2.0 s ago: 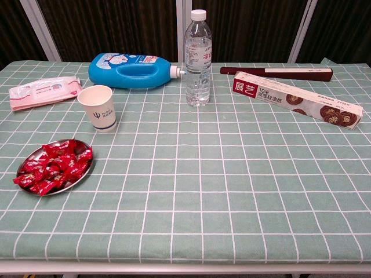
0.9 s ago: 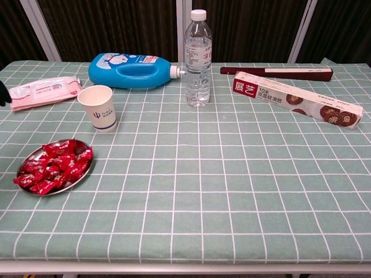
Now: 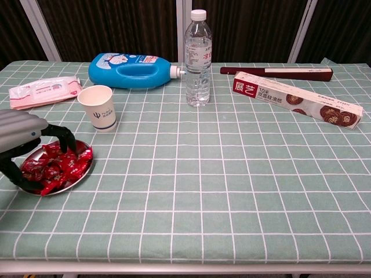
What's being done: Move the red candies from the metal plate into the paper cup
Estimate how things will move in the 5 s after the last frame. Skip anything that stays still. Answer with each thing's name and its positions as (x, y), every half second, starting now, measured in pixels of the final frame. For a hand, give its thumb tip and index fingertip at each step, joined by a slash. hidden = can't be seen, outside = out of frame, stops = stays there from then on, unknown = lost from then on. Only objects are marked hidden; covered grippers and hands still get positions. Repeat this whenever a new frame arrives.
red wrapped candy: (53, 170) (52, 163) (52, 159) (60, 119) (85, 93) hidden (100, 106) stops
red wrapped candy: (64, 162) (60, 162) (56, 163) (56, 163) (56, 163) (56, 163) (56, 163) (56, 163) (56, 163) (56, 163) (52, 163)
red wrapped candy: (31, 175) (31, 171) (23, 174) stops
red wrapped candy: (39, 173) (41, 170) (41, 169) (41, 169) (41, 169) (41, 169) (41, 169) (41, 169) (41, 169) (42, 167) (48, 169)
red wrapped candy: (78, 166) (81, 156) stops
red wrapped candy: (85, 156) (81, 142) stops
left robot hand: (43, 187)/(75, 154) (50, 181)/(69, 162) (62, 166)/(68, 158) (72, 128)/(76, 121) (94, 99)/(98, 94) (99, 92)/(110, 89) (77, 90)/(94, 72) (43, 148)/(68, 117) (36, 171)/(66, 141) (34, 177)/(66, 151) (38, 175)/(62, 158)

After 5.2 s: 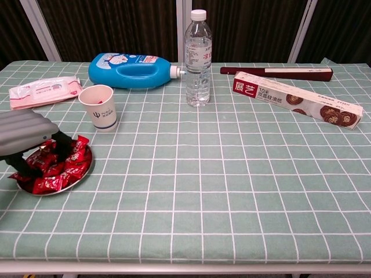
red wrapped candy: (50, 162) (54, 151) (65, 121) (82, 85) (90, 87) hidden hidden hidden hidden hidden hidden
red wrapped candy: (46, 148) (46, 149) (45, 149) (44, 149) (44, 149) (44, 149) (44, 149) (44, 149) (41, 150) (36, 153) (42, 139)
left robot hand: (42, 173)/(60, 161) (49, 157)/(61, 151) (60, 125)/(70, 119) (81, 92)/(88, 84) (91, 91)/(98, 86) (94, 85)/(105, 81) (64, 101)/(79, 88) (37, 149)/(53, 132) (42, 169)/(57, 154) (42, 168)/(52, 159) (52, 149)/(54, 145)

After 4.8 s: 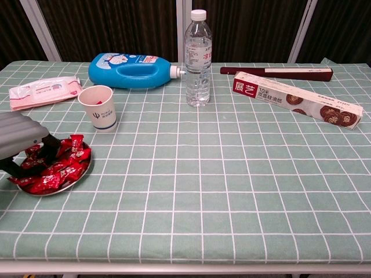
red wrapped candy: (36, 155) (50, 115) (90, 79) (93, 86) (94, 91) (98, 105) stops
red wrapped candy: (21, 180) (24, 181) (24, 181) (24, 181) (24, 181) (24, 181) (24, 181) (25, 179) (28, 174) (28, 171) (33, 159)
left robot hand: (45, 166)/(49, 162) (62, 125)/(61, 121) (104, 87)/(103, 83) (107, 90)/(106, 86) (105, 90)/(107, 86) (86, 84)/(95, 75) (34, 112)/(47, 95) (28, 174)/(40, 156) (36, 181)/(40, 166) (34, 180)/(41, 164) (36, 168)/(40, 157)

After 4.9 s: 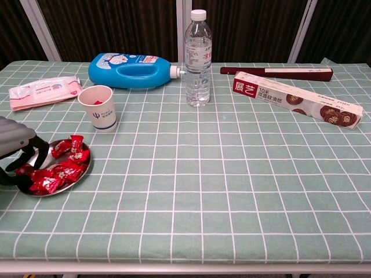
red wrapped candy: (27, 171) (54, 111) (83, 104) (97, 103) stops
red wrapped candy: (45, 185) (44, 181) (44, 181) (44, 181) (44, 181) (44, 181) (46, 179) (50, 167) (70, 107) (88, 101) (91, 101)
red wrapped candy: (50, 171) (52, 163) stops
left robot hand: (31, 181)/(36, 169) (53, 116)/(57, 107) (78, 102)/(85, 93) (81, 102)/(95, 85) (56, 142)/(70, 125) (49, 183)/(67, 167) (43, 185)/(59, 170) (45, 171)/(55, 159) (68, 110)/(74, 100) (84, 98)/(92, 89) (55, 109)/(68, 92)

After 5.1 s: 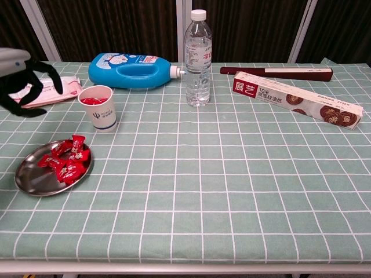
red wrapped candy: (52, 163) (52, 163) (52, 163) (48, 169) (66, 101) (83, 95) (95, 93) stops
red wrapped candy: (79, 156) (79, 156) (79, 156) (77, 158) (74, 158) (74, 158) (74, 158) (74, 158) (73, 158) (71, 159) (67, 162)
left robot hand: (46, 112)/(61, 93) (46, 170)/(61, 153) (48, 172)/(62, 157) (45, 172)/(52, 160) (67, 106)/(70, 96) (79, 102)/(90, 89) (68, 105)/(84, 88) (63, 138)/(80, 121) (64, 164)/(80, 147) (65, 167)/(78, 153) (64, 167)/(74, 156)

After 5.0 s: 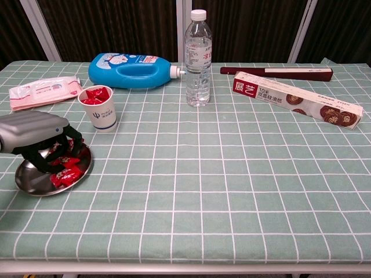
red wrapped candy: (67, 162) (66, 135) (82, 76) (93, 96) stops
red wrapped candy: (75, 145) (79, 137) (87, 136) (87, 136) (87, 136) (87, 136) (87, 136) (97, 143) (101, 155) stops
left robot hand: (64, 167)/(74, 156) (62, 139)/(68, 131) (82, 81)/(85, 73) (81, 98)/(96, 76) (45, 120)/(64, 96) (46, 139)/(77, 130) (51, 139)/(82, 131) (56, 150)/(93, 139) (65, 161)/(104, 151) (90, 162)/(114, 145) (95, 164)/(114, 148)

